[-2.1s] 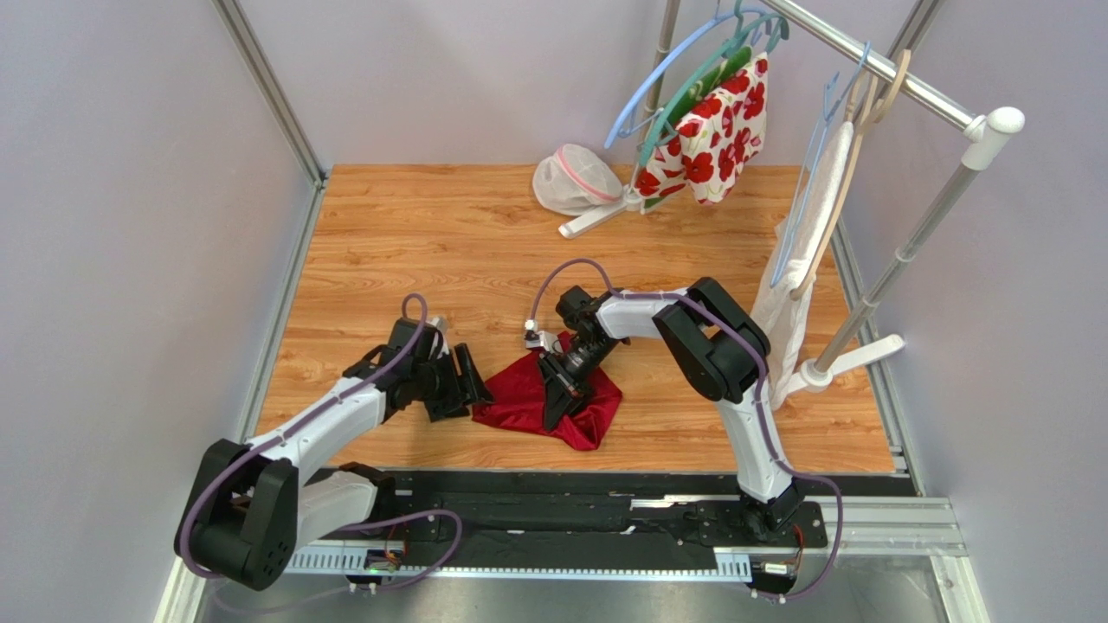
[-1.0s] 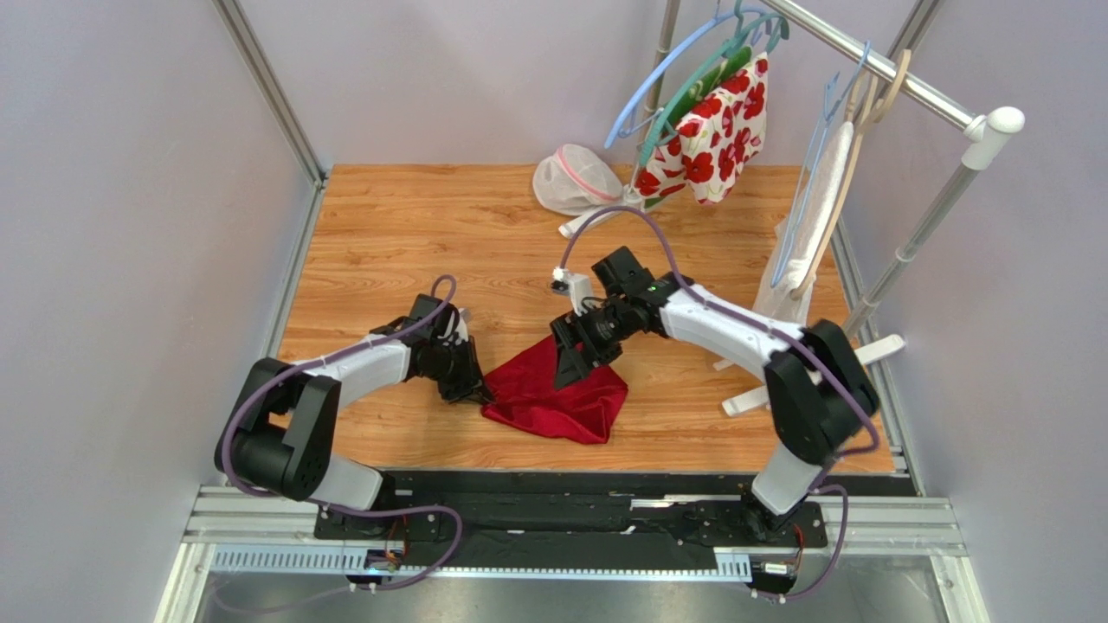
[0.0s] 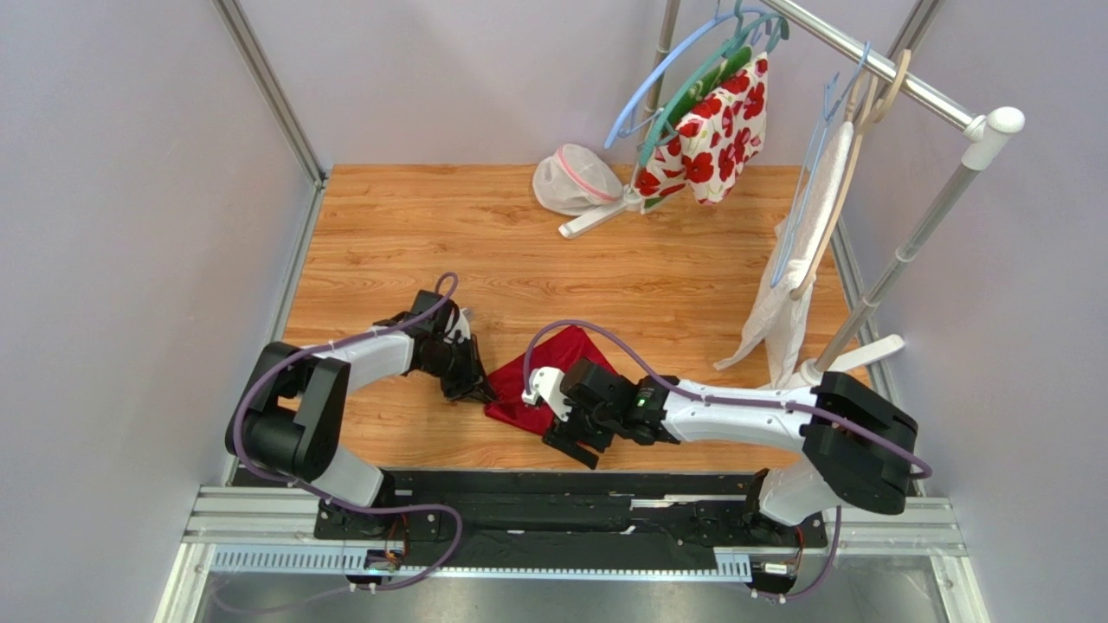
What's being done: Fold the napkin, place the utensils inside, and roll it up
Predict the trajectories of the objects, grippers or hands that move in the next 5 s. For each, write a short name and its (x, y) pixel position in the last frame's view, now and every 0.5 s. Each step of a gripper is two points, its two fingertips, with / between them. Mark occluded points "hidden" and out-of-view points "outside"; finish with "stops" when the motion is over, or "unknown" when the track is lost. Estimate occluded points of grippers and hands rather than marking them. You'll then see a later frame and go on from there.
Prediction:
red napkin: (556, 386) (556, 391) (556, 392) (557, 385) (559, 379) (559, 379) (564, 376) (568, 374) (567, 374) (565, 365) (567, 361)
robot's left gripper: (497, 401)/(497, 401) (496, 400)/(496, 400) (477, 370)/(490, 365) (467, 363)/(483, 358) (496, 362)/(509, 360) (501, 364)/(511, 362) (508, 363)/(514, 362) stops
robot's right gripper: (572, 454)/(585, 417) (570, 432)/(572, 428) (562, 433)/(563, 431) (564, 421)/(565, 421) (563, 414)/(564, 414) (563, 412)/(563, 413) (555, 393)/(574, 395) (554, 412)/(576, 387) (556, 431)/(584, 407) (562, 411)/(590, 388) (556, 411)/(580, 378)

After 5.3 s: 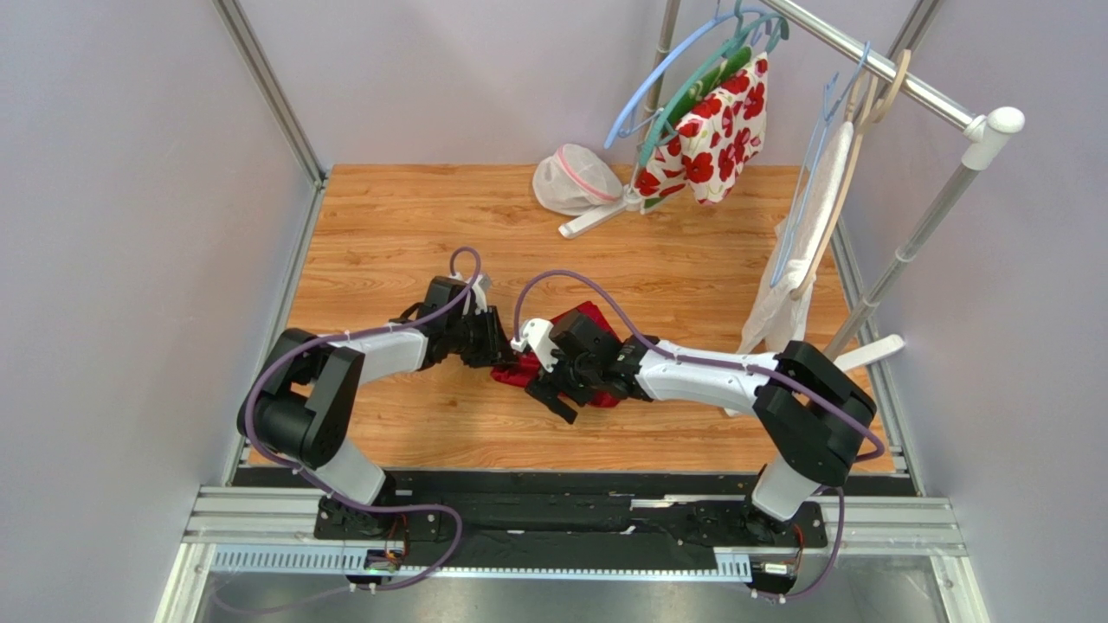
red napkin: (568, 358) (567, 361) (560, 375) (554, 389) (559, 396) (565, 398) (569, 395) (573, 389) stops
robot's left gripper: (511, 361)/(517, 360) (511, 361)/(517, 360) (497, 361)/(513, 358) (466, 372)/(485, 370) (495, 361)/(513, 364) (524, 384)/(539, 392) (529, 398)/(543, 407) (540, 398)/(540, 398) (542, 401)/(542, 401) stops
robot's right gripper: (553, 409)/(572, 373) (549, 403)/(566, 369) (548, 392)/(550, 388) (540, 411)/(541, 410) (550, 419)/(551, 419) (554, 417)/(554, 417) (555, 414)/(555, 414) (559, 404)/(561, 405) (577, 370)/(599, 366) (587, 398)/(613, 393) (593, 401)/(621, 397)

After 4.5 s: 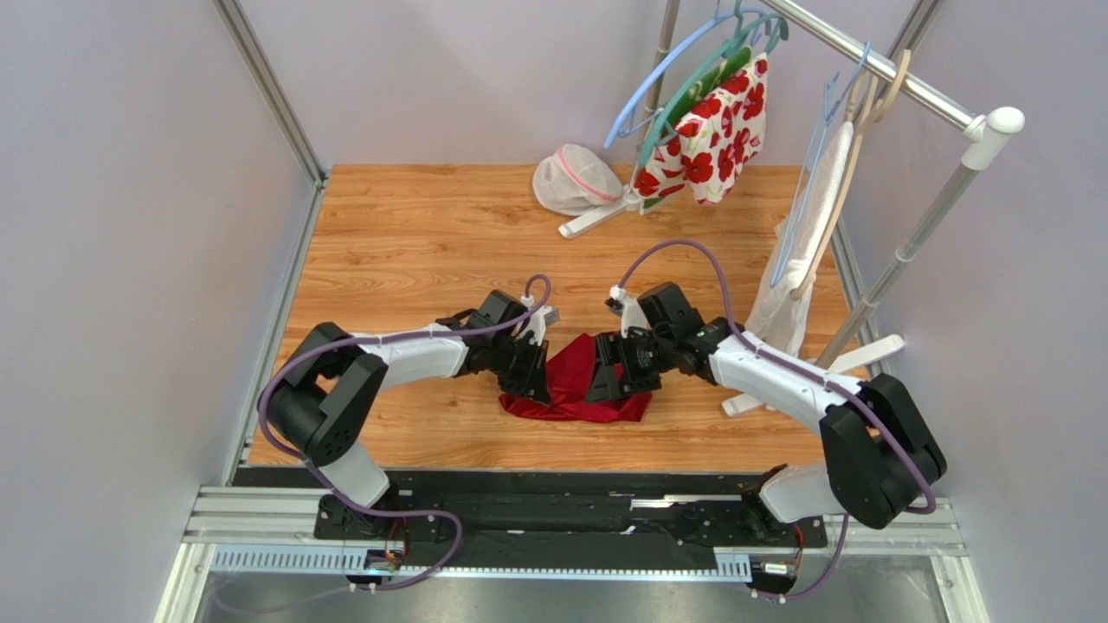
red napkin: (576, 384) (575, 384) (573, 386) (565, 387) (558, 388) (554, 389) (548, 385) (534, 383) (526, 381) (528, 383) (536, 389)
robot's left gripper: (549, 402)/(549, 402) (548, 406)/(548, 406) (544, 404)/(544, 404) (538, 403)/(538, 403) (531, 403)/(531, 403) (531, 396)/(531, 396) (515, 370)/(526, 369) (470, 310)/(485, 306) (471, 331)/(484, 326) (510, 345)/(522, 340) (530, 367)/(541, 363)
robot's right gripper: (587, 398)/(613, 393) (593, 401)/(621, 397) (598, 397)/(625, 381) (591, 417)/(614, 386) (602, 424)/(616, 399) (602, 420)/(606, 409) (588, 424)/(591, 415) (564, 427)/(565, 421) (543, 431)/(544, 427) stops

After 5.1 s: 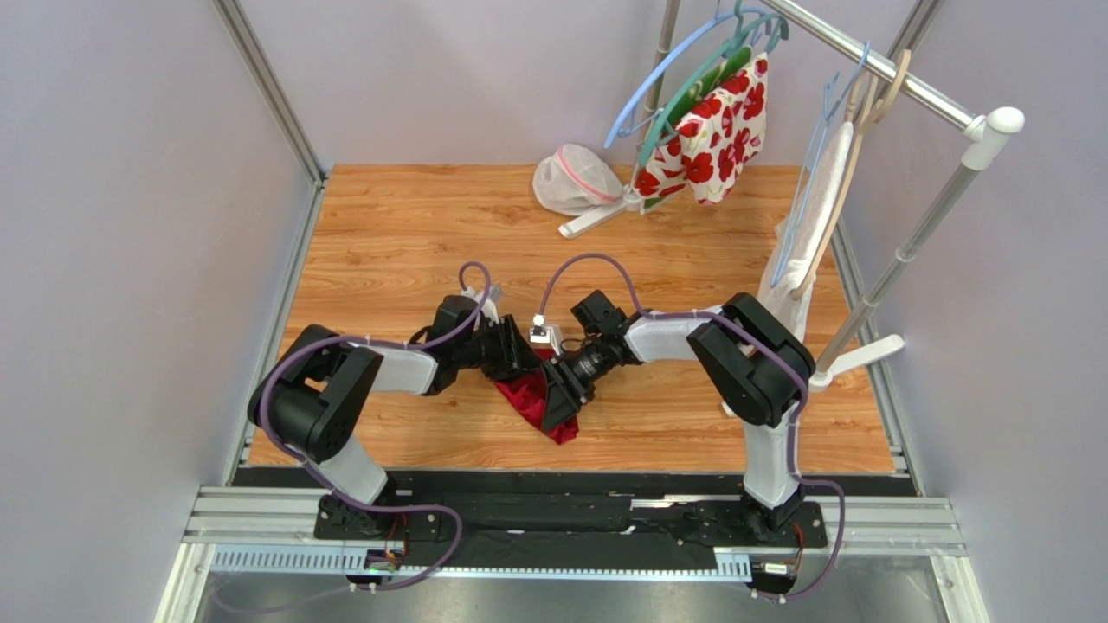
red napkin: (538, 391) (547, 388) (549, 386) (549, 386) (547, 389) (522, 389) (512, 385) (522, 392) (536, 398) (543, 402) (552, 405)
robot's left gripper: (535, 368)/(545, 365) (543, 368)/(553, 365) (547, 369)/(556, 366) (547, 369)/(557, 366) (545, 371)/(555, 368) (502, 367)/(520, 362) (448, 355)/(470, 345) (459, 357)/(479, 348) (515, 365)/(532, 362) (520, 381)/(534, 378) (527, 383)/(539, 380)
robot's right gripper: (544, 427)/(550, 420) (559, 396)/(581, 373) (531, 434)/(548, 400) (539, 427)/(555, 391) (540, 423)/(553, 401) (524, 421)/(530, 411) (527, 420)/(531, 414) (540, 421)/(541, 418) (557, 422)/(559, 422) (558, 417)/(565, 418) (548, 411)/(568, 379)

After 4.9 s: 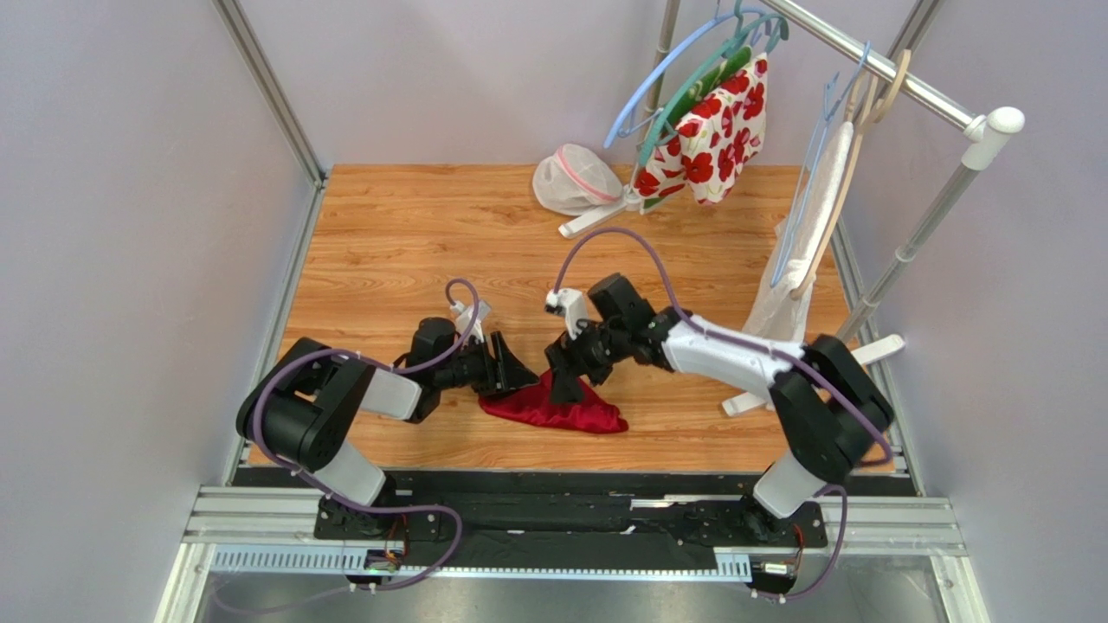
red napkin: (552, 405) (552, 407) (551, 410) (547, 412) (558, 403) (566, 396) (566, 396) (566, 394) (570, 385) stops
robot's left gripper: (526, 383)/(538, 380) (528, 383)/(540, 380) (516, 385)/(532, 383) (469, 354)/(494, 351) (499, 376)/(520, 378) (499, 393)/(520, 392) (498, 372)/(511, 370) (509, 364)/(509, 364) (514, 360)/(514, 360) stops
robot's right gripper: (550, 401)/(571, 376) (551, 439)/(565, 397) (552, 415)/(554, 409) (546, 421)/(548, 418) (548, 407)/(550, 407) (554, 394)/(556, 396) (554, 394)/(555, 396) (554, 394)/(556, 396) (550, 373)/(569, 373) (547, 378)/(571, 349) (567, 399)/(582, 368)

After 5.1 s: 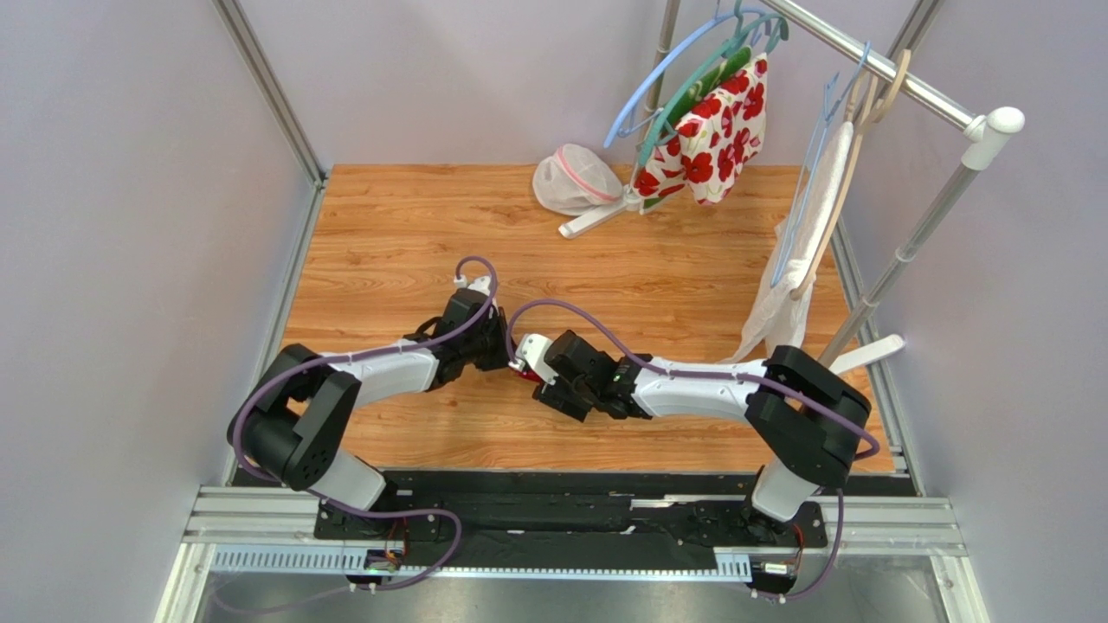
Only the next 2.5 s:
red napkin: (576, 379) (571, 372) (547, 346) (528, 311) stops
robot's left gripper: (522, 355)/(522, 355) (504, 348)/(523, 344) (425, 305)/(452, 296) (413, 326)/(443, 319) (399, 322)/(432, 317) (379, 331)/(417, 331)
robot's right gripper: (570, 399)/(584, 369) (571, 382)/(578, 373) (540, 355)/(550, 349) (510, 324)/(538, 312) (498, 303)/(538, 283) (620, 339)/(667, 323)

